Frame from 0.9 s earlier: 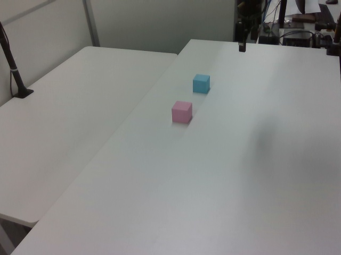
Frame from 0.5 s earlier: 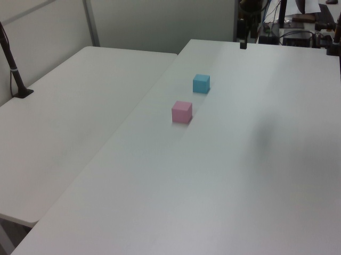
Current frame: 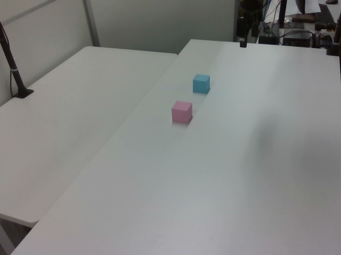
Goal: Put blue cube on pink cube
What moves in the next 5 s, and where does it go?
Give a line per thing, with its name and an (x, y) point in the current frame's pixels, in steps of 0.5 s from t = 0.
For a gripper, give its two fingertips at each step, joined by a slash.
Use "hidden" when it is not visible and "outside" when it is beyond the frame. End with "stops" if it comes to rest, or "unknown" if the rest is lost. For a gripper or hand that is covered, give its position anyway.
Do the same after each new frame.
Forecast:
blue cube: (201, 84) (201, 84) (201, 84) (201, 84) (201, 84) (201, 84) (201, 84) (201, 84) (201, 84) (199, 81) (194, 69)
gripper: (254, 37)/(244, 47) (254, 38)/(243, 48) (250, 37)/(239, 47) (231, 46)/(221, 56) (213, 52)/(202, 62) (202, 69)/(192, 79) (201, 67)/(192, 77) (204, 72)/(196, 83) (205, 77)/(198, 88) (202, 79)/(198, 86) (200, 64)/(195, 70)

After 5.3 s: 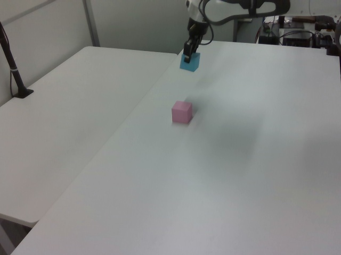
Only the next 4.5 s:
blue cube: (190, 61) (178, 80) (182, 89) (184, 96) (182, 98) stops
gripper: (193, 55)/(188, 61) (179, 73)/(174, 80) (182, 79)/(177, 86) (186, 92)/(181, 99) (183, 91)/(177, 100) (184, 83)/(174, 96) (200, 50)/(188, 58) (242, 28)/(232, 38) (249, 33)/(239, 43) (250, 40)/(240, 50)

